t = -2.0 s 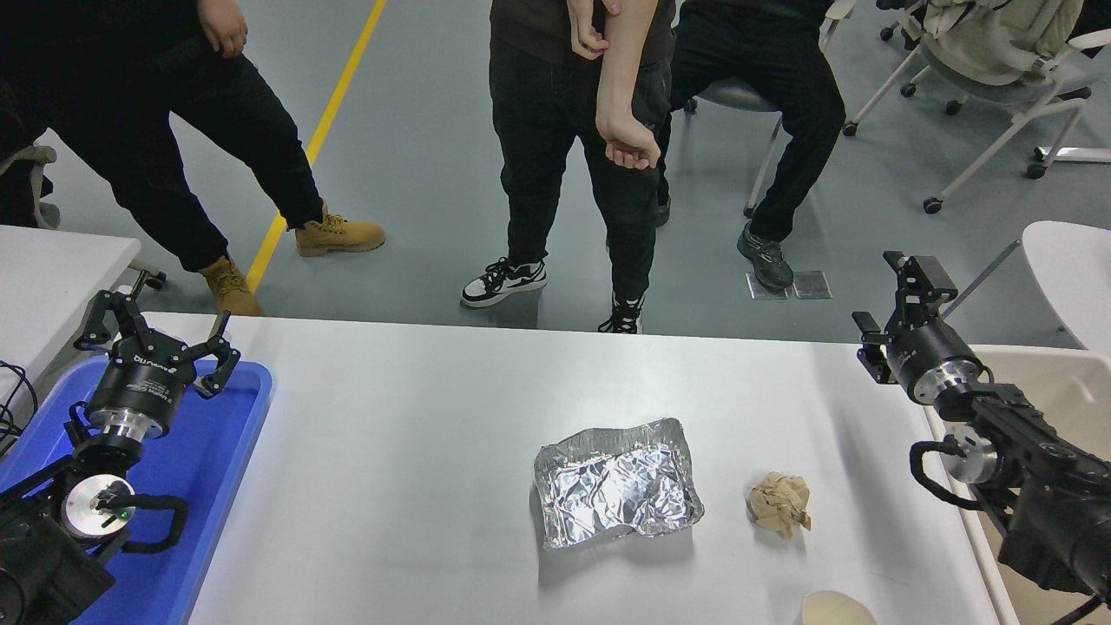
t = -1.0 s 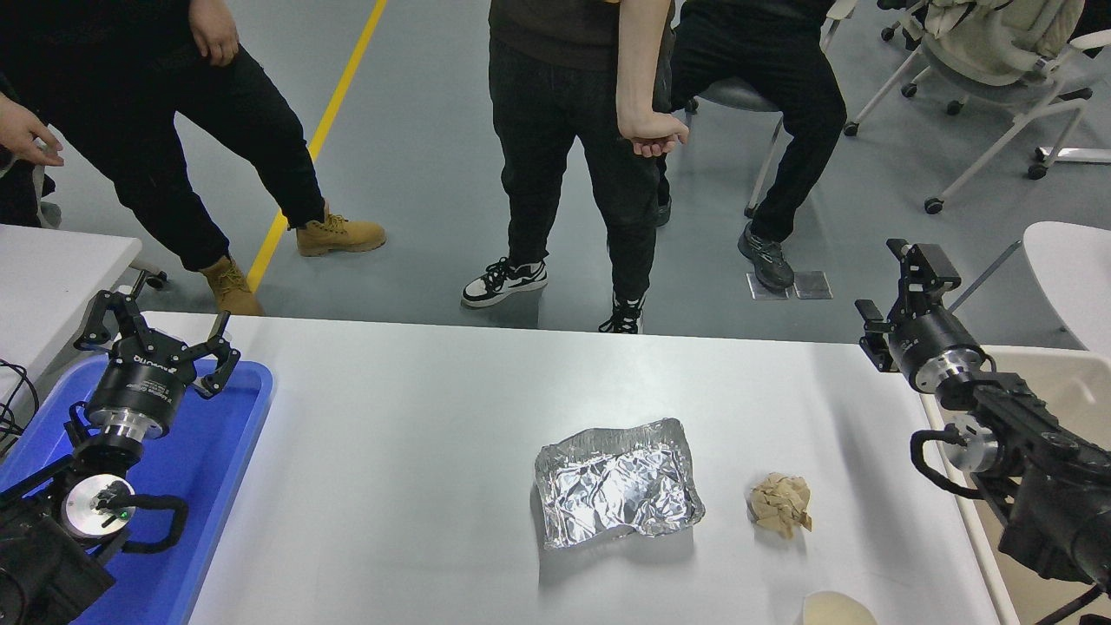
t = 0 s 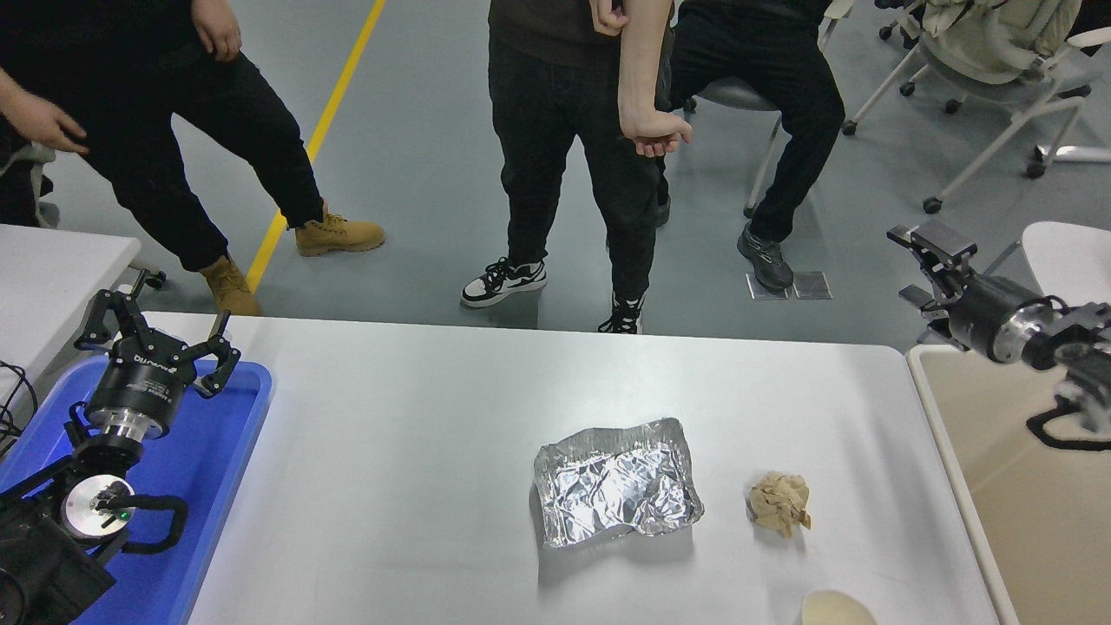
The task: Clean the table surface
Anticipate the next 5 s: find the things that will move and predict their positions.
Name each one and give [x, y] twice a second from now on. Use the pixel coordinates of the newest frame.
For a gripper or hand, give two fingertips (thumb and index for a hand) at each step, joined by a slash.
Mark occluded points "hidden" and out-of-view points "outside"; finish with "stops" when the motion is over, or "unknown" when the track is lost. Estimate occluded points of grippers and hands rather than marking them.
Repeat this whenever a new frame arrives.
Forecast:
white paper cup: [833, 623] [833, 623] [833, 623] [833, 623] [833, 623] [833, 623] [833, 623] [837, 623] [835, 611] [811, 541] [793, 357]
right gripper: [904, 292]/[892, 233] [908, 299]/[861, 280] [859, 404]/[813, 450] [881, 487]/[846, 548] [890, 542]/[855, 600] [889, 573]/[852, 618] [883, 590]/[847, 623] [865, 595]/[844, 616] [873, 585]/[844, 595] [854, 527]/[823, 523] [854, 359]/[834, 351]
left hand of person in tan boots: [83, 132]/[85, 151] [77, 135]/[79, 151] [80, 134]/[82, 151] [80, 134]/[82, 151] [80, 134]/[82, 151] [80, 134]/[82, 151] [78, 133]/[80, 150] [75, 112]/[77, 128] [104, 45]/[109, 61] [101, 40]/[106, 56] [74, 77]/[78, 94]
right hand of person in tan boots: [208, 50]/[224, 59] [216, 49]/[229, 58] [217, 49]/[231, 59] [217, 49]/[231, 59] [217, 49]/[231, 59] [217, 49]/[231, 59] [219, 49]/[233, 59] [233, 54]/[247, 63] [236, 57]/[248, 66] [298, 32]/[310, 40] [240, 53]/[253, 63]
left hand of person in sneakers: [625, 19]/[616, 33] [627, 14]/[616, 28] [615, 35]/[608, 48] [587, 28]/[601, 43] outside outside outside outside outside outside outside
right hand of person in sneakers: [689, 137]/[673, 151] [688, 137]/[672, 151] [672, 117]/[655, 130] [630, 36]/[606, 45] outside outside outside outside outside outside outside

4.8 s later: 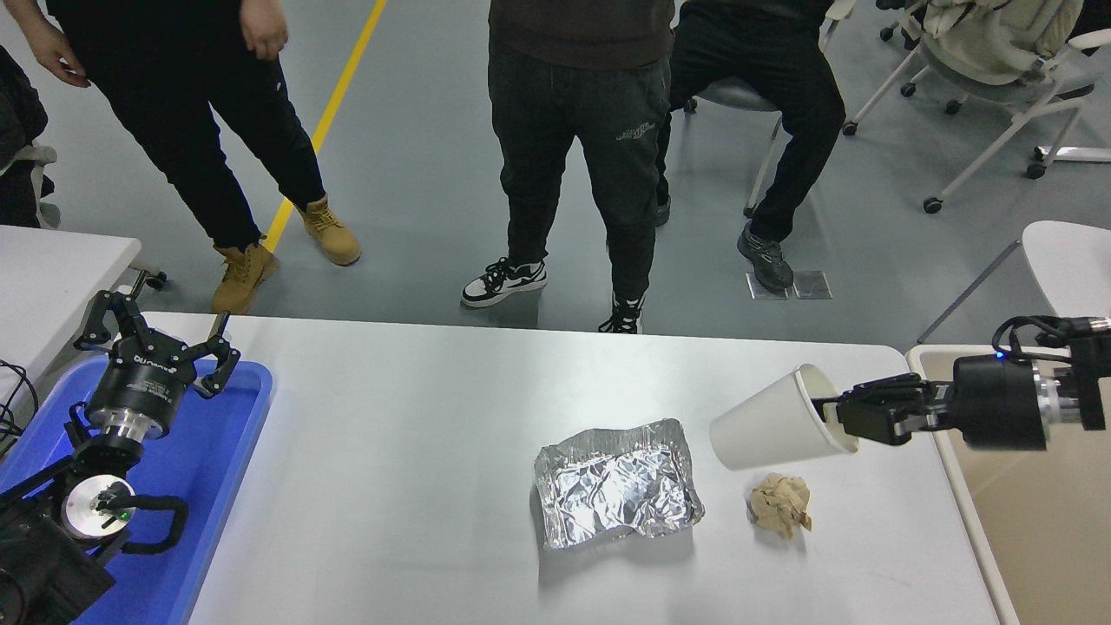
white paper cup: [781, 420] [810, 268] [914, 214] [1012, 258] [1094, 355] [1103, 426] [1084, 475] hidden hidden hidden hidden
right gripper: [840, 415]/[816, 406] [874, 282]/[858, 273] [964, 233]/[953, 225] [1050, 265]/[1034, 268] outside [1085, 424]/[1073, 436] [1071, 461]/[1060, 473] [1068, 464]/[1054, 476] outside outside [1073, 207]/[1096, 134]
left hand of person in tan boots: [82, 69]/[87, 85] [63, 88]/[66, 106] [67, 78]/[71, 95] [82, 79]/[83, 96] [86, 76]/[85, 96] [98, 89]/[98, 108] [77, 91]/[77, 108] [82, 90]/[81, 109] stops
right hand of person in tan boots: [250, 50]/[264, 59] [225, 56]/[239, 68] [268, 73]/[279, 85] [266, 89]/[279, 100] [277, 88]/[291, 98] [255, 85]/[268, 96] [269, 85]/[283, 95] stops

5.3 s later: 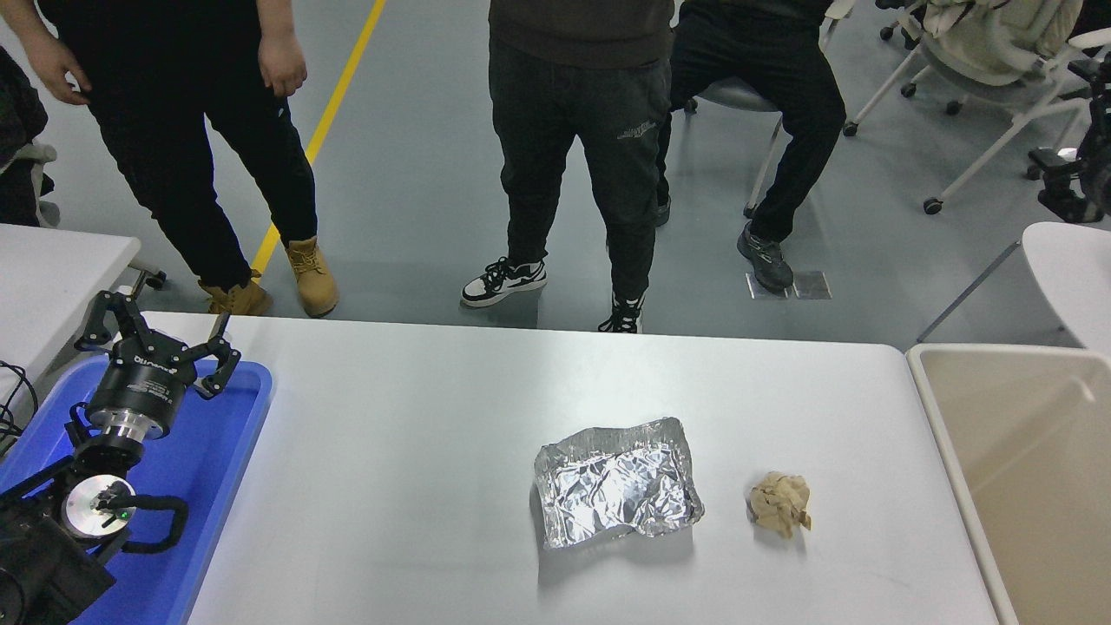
right gripper: [1033, 156]/[1075, 66] [928, 148]/[994, 71] [867, 215]/[928, 152] [858, 246]/[911, 187] [875, 241]/[913, 177] [837, 259]/[807, 220] [760, 372]/[714, 390] [717, 429]/[671, 458] [700, 447]/[655, 477] [700, 459]/[661, 486] [693, 475]/[670, 488]
left hand of person in tan boots: [89, 87]/[87, 104] [90, 85]/[87, 104] [89, 87]/[87, 104] [89, 88]/[87, 105] [89, 90]/[87, 106] [90, 92]/[87, 108] [90, 92]/[87, 109] [87, 89]/[85, 108] [77, 90]/[73, 108] [75, 90]/[71, 108] [69, 94]/[66, 113]
left hand of person in sneakers: outside outside outside outside [595, 12]/[581, 26] outside [497, 97]/[474, 121] outside [372, 57]/[354, 66] outside [417, 69]/[403, 79]
right hand of person in sneakers: outside outside outside outside [516, 43]/[531, 54] [510, 90]/[526, 100] [566, 119]/[580, 131] outside [519, 121]/[533, 137] outside [556, 126]/[570, 140]

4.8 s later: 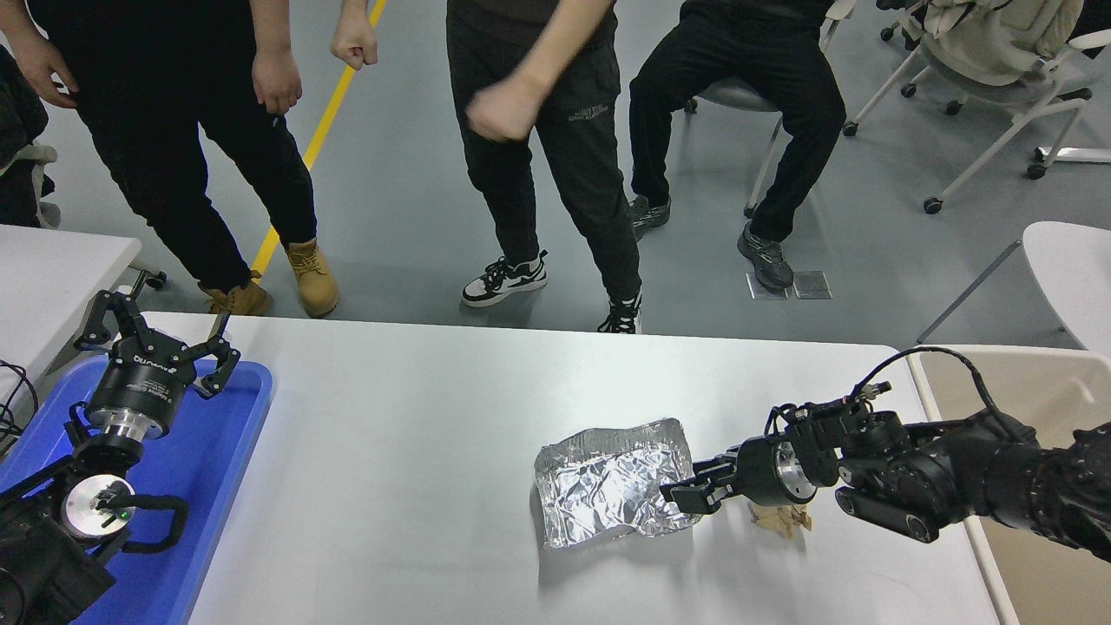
silver foil bag: [616, 484] [637, 520] [634, 477] [660, 372] [723, 230] [859, 92] [1034, 78] [1109, 104] hidden [1107, 308] [1080, 428]
right gripper: [691, 469]/[663, 491] [698, 484]/[682, 483] [702, 455]/[683, 452] [728, 368]/[711, 365] [792, 255]/[773, 250] [924, 145]/[903, 138] [1076, 134]/[1055, 125] outside outside outside outside
left hand of person in tan boots: [75, 89]/[71, 108] [59, 102]/[57, 121] [65, 106]/[63, 122] [71, 108]/[70, 124] [95, 109]/[93, 127] [137, 103]/[136, 124] [160, 118]/[160, 139] [148, 128]/[150, 148] [203, 116]/[206, 136] [207, 107]/[206, 124] [226, 104]/[222, 118]
right hand of person in tan boots: [260, 102]/[274, 113] [272, 99]/[286, 109] [254, 109]/[269, 119] [266, 100]/[280, 110] [261, 95]/[276, 105] [304, 51]/[316, 60] [261, 45]/[269, 54] [258, 39]/[266, 49] [266, 23]/[273, 33] [275, 22]/[282, 32] [279, 20]/[285, 29]
left hand of person in sneakers: [373, 57]/[358, 68] [492, 90]/[479, 99] outside [351, 3]/[330, 9] outside [418, 72]/[409, 85] [398, 64]/[385, 76] outside outside outside [399, 28]/[398, 46]
right hand of person in sneakers: [470, 121]/[486, 137] [700, 134]/[711, 144] outside outside [737, 63]/[749, 74] [578, 146]/[589, 161] [569, 151]/[581, 167] [651, 158]/[663, 172] outside outside outside

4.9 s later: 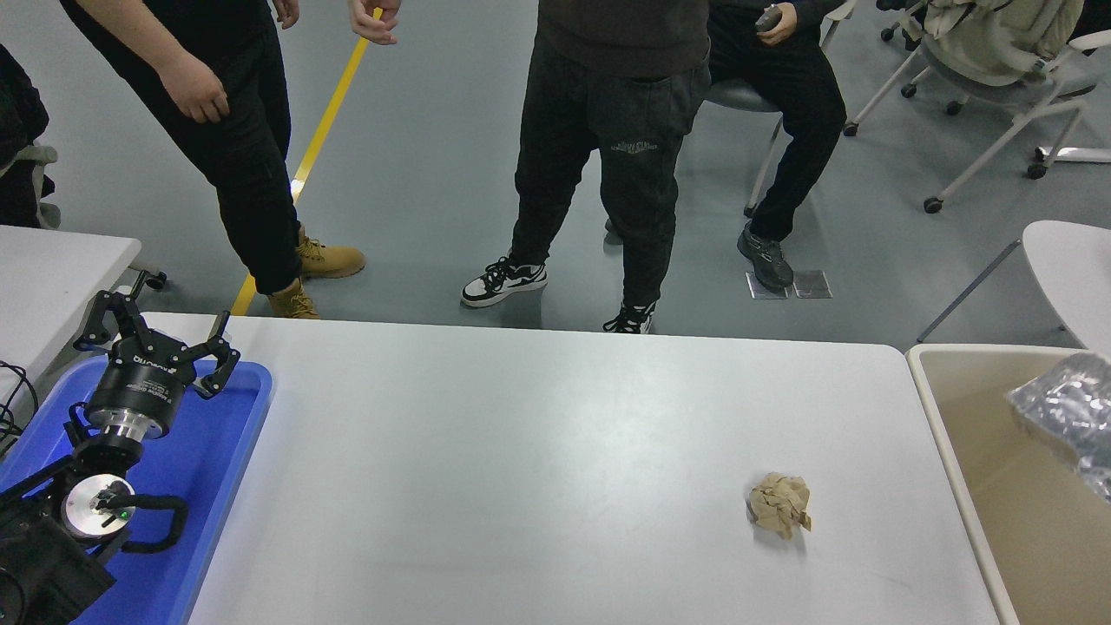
silver foil bag: [1085, 420] [1055, 472] [1055, 474] hidden hidden hidden hidden hidden hidden hidden hidden
right gripper: outside [1097, 504]/[1083, 512] [1097, 505]/[1082, 513] [1104, 482]/[1085, 490] [1104, 392]/[1085, 396] [1066, 258]/[1080, 249] [1004, 204]/[1046, 131] [961, 178]/[1032, 110] [921, 254]/[983, 197] [901, 289]/[960, 236] [886, 291]/[922, 233]
left hand of person in tan boots: [226, 104]/[222, 118] outside outside outside outside outside outside outside outside [125, 90]/[125, 104] [114, 89]/[113, 102]
right hand of person in tan boots: [280, 19]/[285, 28] [278, 24]/[284, 35] [276, 24]/[279, 35] [271, 24]/[274, 35] [273, 23]/[277, 33] [282, 29]/[289, 41] [297, 38]/[305, 49] [292, 51]/[302, 61] [293, 75]/[307, 86] [287, 98]/[303, 108] [261, 100]/[276, 110]
left hand of person in sneakers: [392, 24]/[391, 42] [436, 45]/[434, 66] outside outside outside outside outside outside outside outside outside

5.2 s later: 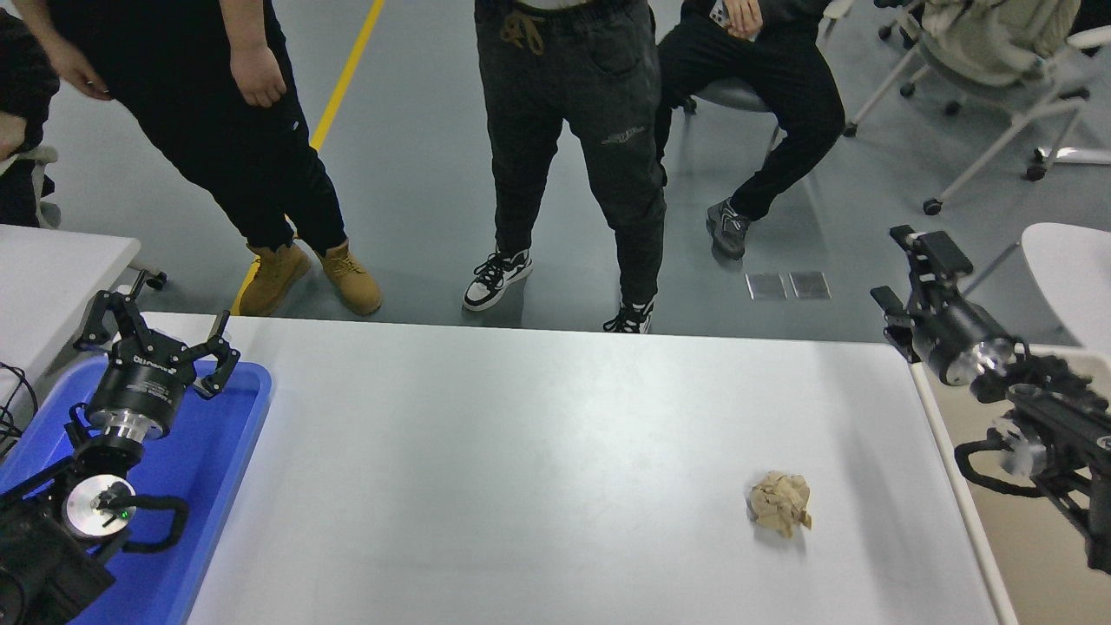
crumpled brown paper ball: [779, 504] [779, 504] [779, 504] [779, 504] [779, 504] [779, 503] [774, 497] [752, 422] [789, 324] [858, 285] [904, 264]
right gripper: [877, 290]/[896, 229] [847, 328]/[818, 314] [828, 365]/[784, 386] [810, 411]/[771, 455] [796, 457]/[767, 507] [785, 471]/[750, 515] [782, 475]/[749, 500] [746, 428]/[727, 421] [780, 331]/[766, 312] [855, 285]/[846, 266] [908, 259]/[899, 240]
left hand of person in tan boots: [106, 89]/[104, 101] [81, 100]/[81, 114] [92, 107]/[94, 122] [115, 119]/[114, 132] [137, 135]/[126, 147] [167, 134]/[157, 146] [131, 131]/[119, 142] [85, 110]/[75, 121] stops
right hand of person in tan boots: [245, 95]/[260, 106] [214, 90]/[240, 103] [199, 73]/[221, 85] [215, 105]/[235, 115] [259, 146]/[275, 156] [278, 140]/[292, 151] [286, 128]/[301, 138] [248, 101]/[266, 112] [260, 85]/[277, 97] [228, 97]/[245, 109] [250, 97]/[267, 108]

